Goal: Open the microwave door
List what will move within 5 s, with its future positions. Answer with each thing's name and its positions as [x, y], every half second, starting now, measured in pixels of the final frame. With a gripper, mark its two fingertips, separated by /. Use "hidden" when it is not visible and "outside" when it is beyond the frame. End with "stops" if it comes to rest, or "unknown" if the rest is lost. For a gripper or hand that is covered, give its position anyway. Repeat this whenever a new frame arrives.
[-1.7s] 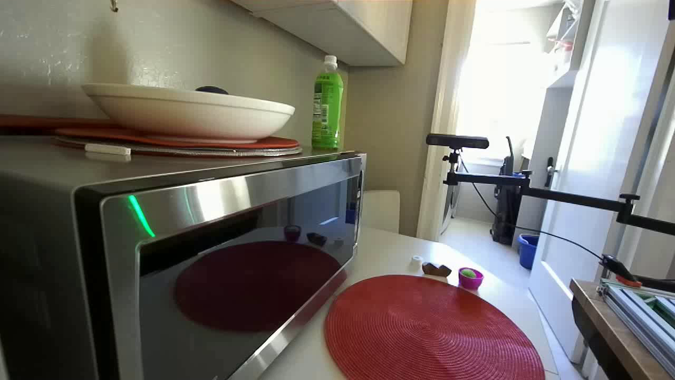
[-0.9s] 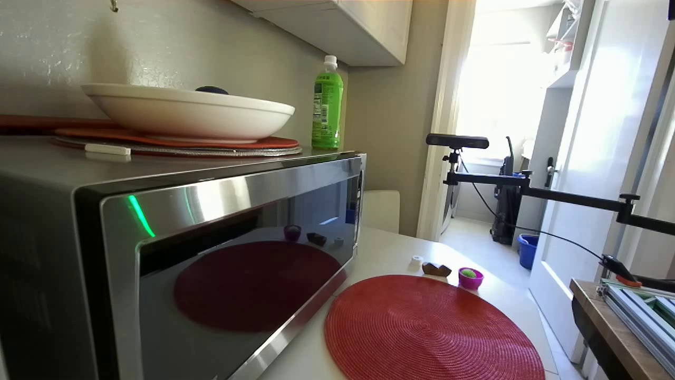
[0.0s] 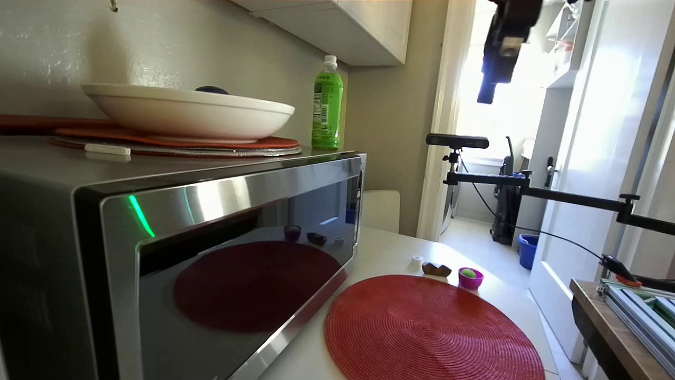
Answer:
gripper: [482, 104]/[496, 87] [448, 139]/[446, 134] [440, 148]/[442, 150] [428, 148]/[429, 151] [409, 156]/[412, 159] [398, 161]/[406, 165] [379, 162]/[387, 169] [363, 165]/[369, 173] [358, 171]/[364, 180] stops

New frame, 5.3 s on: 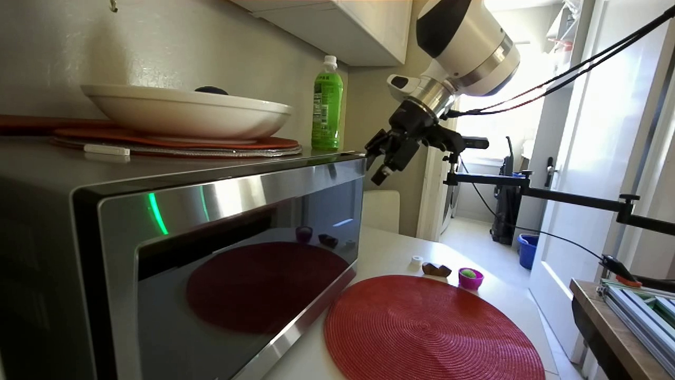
stainless steel microwave door: [233, 266] [237, 269] [242, 272] [250, 276] [264, 283] [287, 292] [314, 299] [327, 303] stops
gripper: [361, 173]/[375, 185] [377, 170]/[395, 182] [390, 170]/[409, 183] [411, 172]/[432, 184] [448, 177]/[476, 185] [527, 191]/[586, 194] [565, 150]/[667, 138] [557, 73]/[672, 45] [479, 131]/[536, 149] [451, 158]/[487, 186] [462, 175]/[496, 202]

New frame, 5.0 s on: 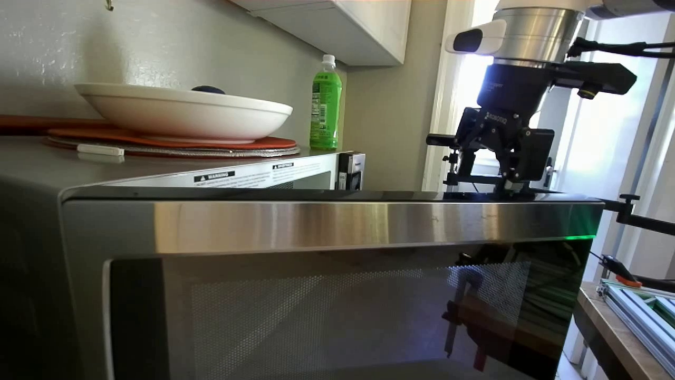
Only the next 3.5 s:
stainless steel microwave door: [329, 303] [329, 303] [342, 306] [365, 313] [384, 321] [398, 329] stops
gripper: [462, 175]/[496, 202] [467, 185]/[501, 208] [479, 195]/[520, 216] [493, 202]/[548, 221] [509, 210]/[584, 227] [528, 220]/[627, 232] [477, 185]/[530, 209] [469, 170]/[502, 194]

